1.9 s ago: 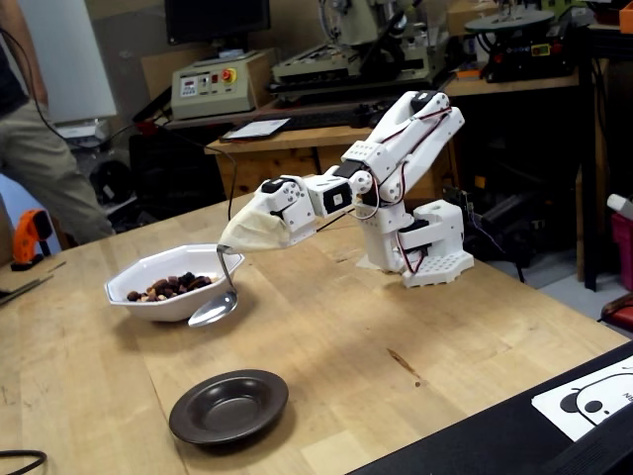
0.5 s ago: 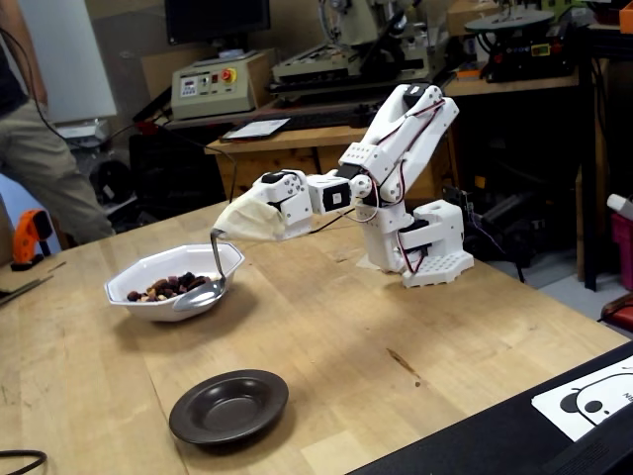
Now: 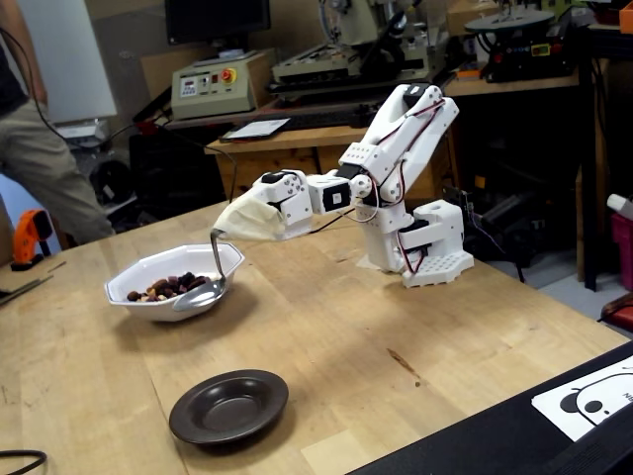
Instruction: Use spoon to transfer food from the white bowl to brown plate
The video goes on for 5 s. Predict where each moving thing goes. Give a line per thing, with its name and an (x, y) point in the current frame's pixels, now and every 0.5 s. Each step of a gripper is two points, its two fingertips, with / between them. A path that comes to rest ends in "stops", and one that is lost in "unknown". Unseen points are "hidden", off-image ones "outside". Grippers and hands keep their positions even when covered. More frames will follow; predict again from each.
bent metal spoon: (206, 280) (206, 280) (206, 280) (228, 311) (203, 278) (185, 240) (188, 246) (186, 245) (181, 238) (171, 218) (176, 201)
taped white robot gripper: (215, 229)/(218, 236) (215, 229)/(218, 236) (215, 229)/(218, 236) (225, 260)/(229, 266) (201, 225)/(205, 232) (185, 184)/(189, 191) (188, 191)/(191, 198) (185, 190)/(189, 197) (180, 185)/(184, 192) (167, 170)/(171, 177) (171, 157)/(174, 164)

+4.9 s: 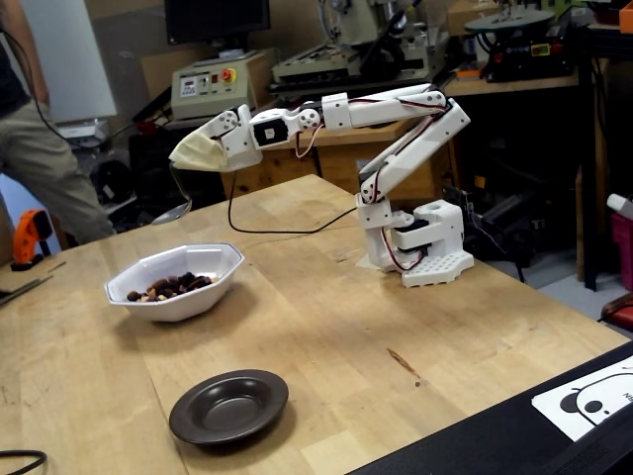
bent metal spoon: (176, 201) (177, 199) (178, 199) (177, 199) (175, 199) (173, 203) (180, 210) (188, 214) (189, 213) (192, 205) (194, 200)
taped white robot gripper: (170, 157)/(174, 164) (172, 156)/(175, 163) (173, 155)/(176, 162) (172, 155)/(176, 162) (171, 153)/(175, 160) (176, 158)/(179, 165) (185, 167)/(188, 174) (191, 172)/(193, 179) stops

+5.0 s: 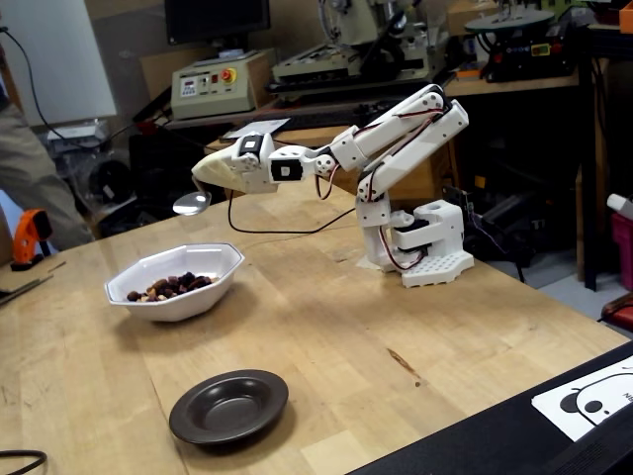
bent metal spoon: (194, 200) (212, 231) (213, 232) (201, 241) (189, 247) (181, 232) (184, 242) (190, 258) (186, 259) (182, 260) (182, 269)
taped white robot gripper: (192, 170)/(195, 176) (205, 200)/(208, 206) (206, 202)/(209, 207) (191, 210)/(194, 216) (179, 215)/(182, 221) (173, 208)/(176, 213) (178, 219)/(181, 224) (186, 235)/(189, 239) (183, 239)/(186, 243) (179, 243)/(182, 247) (181, 253)/(184, 257)

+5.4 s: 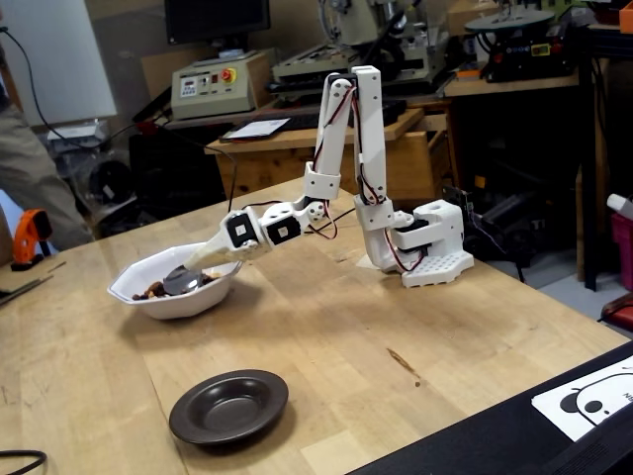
bent metal spoon: (183, 280) (183, 278) (182, 277) (174, 282) (166, 292) (167, 294) (168, 296) (162, 307) (152, 312) stops
white octagonal bowl: (177, 279) (177, 279) (177, 279) (175, 279) (168, 285) (165, 288) (162, 290) (152, 303) (149, 310) (147, 313) (146, 315)
portion of nuts and dried fruit: (174, 288) (174, 288) (174, 288) (172, 288) (168, 294) (166, 297) (165, 299) (156, 311) (149, 317) (146, 319) (144, 321)
taped white robot gripper: (184, 264)/(188, 268) (184, 263)/(188, 267) (184, 264)/(188, 268) (176, 272)/(180, 277) (166, 275)/(170, 280) (167, 275)/(170, 280) (167, 274)/(170, 280) (162, 284)/(166, 289) (148, 280)/(152, 287) stops

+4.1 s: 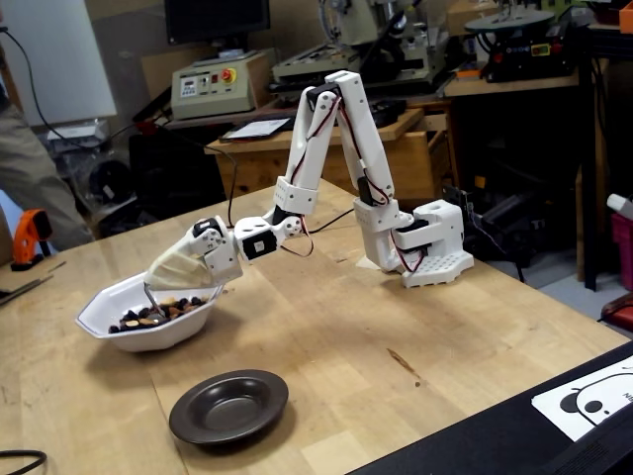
bent metal spoon: (150, 313) (150, 314) (150, 315) (149, 316) (125, 314) (116, 306) (110, 296) (112, 280) (133, 262) (162, 242) (193, 243)
portion of nuts and dried fruit: (147, 318) (146, 320) (144, 322) (142, 324) (118, 328) (108, 319) (101, 308) (103, 292) (124, 273) (153, 253) (183, 256)
taped white robot gripper: (145, 279)/(149, 286) (145, 279)/(149, 286) (145, 280)/(149, 287) (145, 280)/(149, 287) (126, 267)/(129, 275) (119, 257)/(123, 264) (116, 247)/(120, 254) (116, 228)/(120, 235) (134, 209)/(138, 216) (165, 189)/(169, 196) (198, 189)/(202, 196)

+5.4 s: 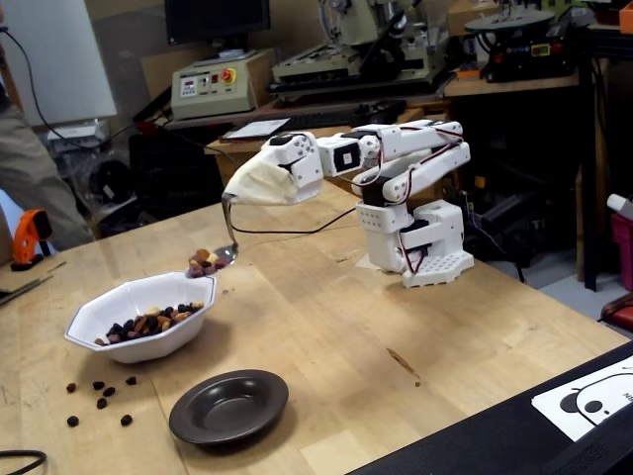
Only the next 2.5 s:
bent metal spoon: (218, 248) (232, 269) (246, 289) (244, 306) (257, 327) (266, 345)
portion of nuts and dried fruit: (207, 262) (222, 284) (237, 305) (235, 323) (248, 344) (258, 363)
taped white robot gripper: (225, 193)/(229, 200) (237, 212)/(242, 218) (249, 231)/(255, 237) (247, 246)/(253, 253) (260, 266)/(266, 272) (266, 285)/(273, 291)

